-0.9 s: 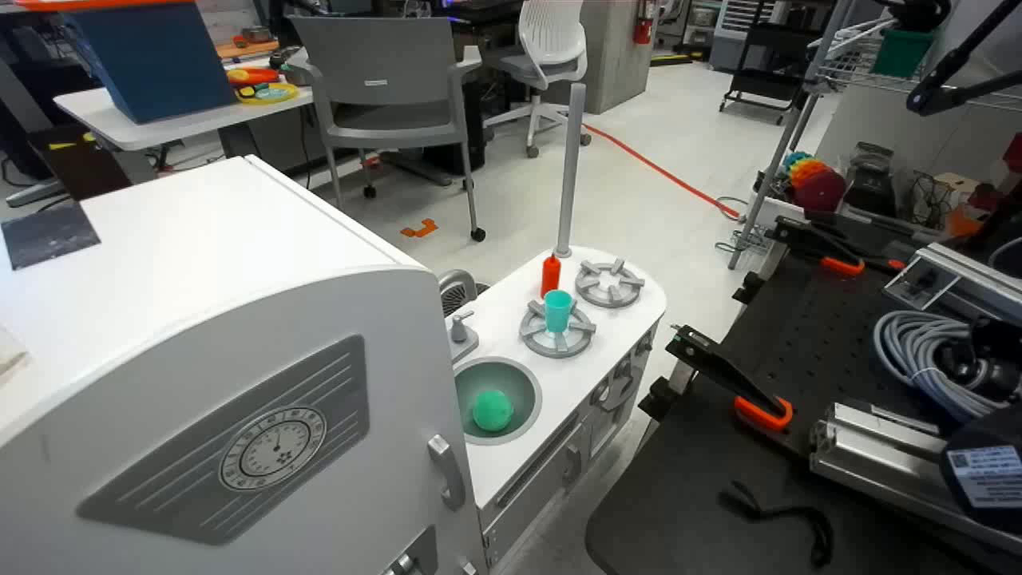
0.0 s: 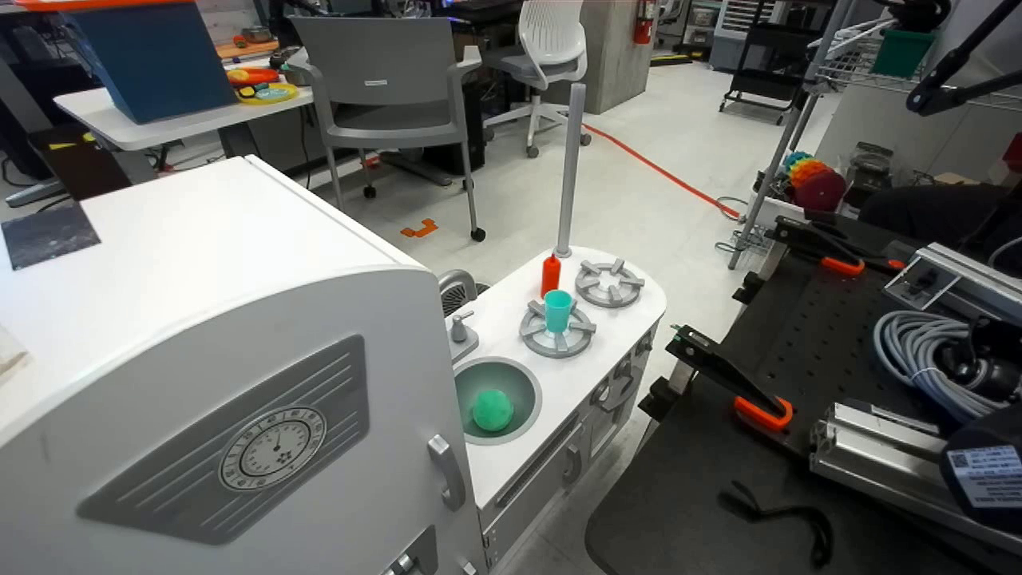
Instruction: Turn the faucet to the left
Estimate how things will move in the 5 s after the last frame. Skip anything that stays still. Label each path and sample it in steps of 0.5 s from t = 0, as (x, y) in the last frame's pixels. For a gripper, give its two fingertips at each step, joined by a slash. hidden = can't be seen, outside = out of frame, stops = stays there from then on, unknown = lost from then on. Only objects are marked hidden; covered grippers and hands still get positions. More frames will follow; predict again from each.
gripper: outside outside (798, 1)/(744, 8) (623, 101)/(587, 132) (534, 203)/(517, 244) (502, 249)/(500, 294) (474, 273)/(484, 319) (476, 261)/(492, 305) (471, 271)/(490, 314) (454, 278)/(475, 322) (488, 306)/(505, 350)

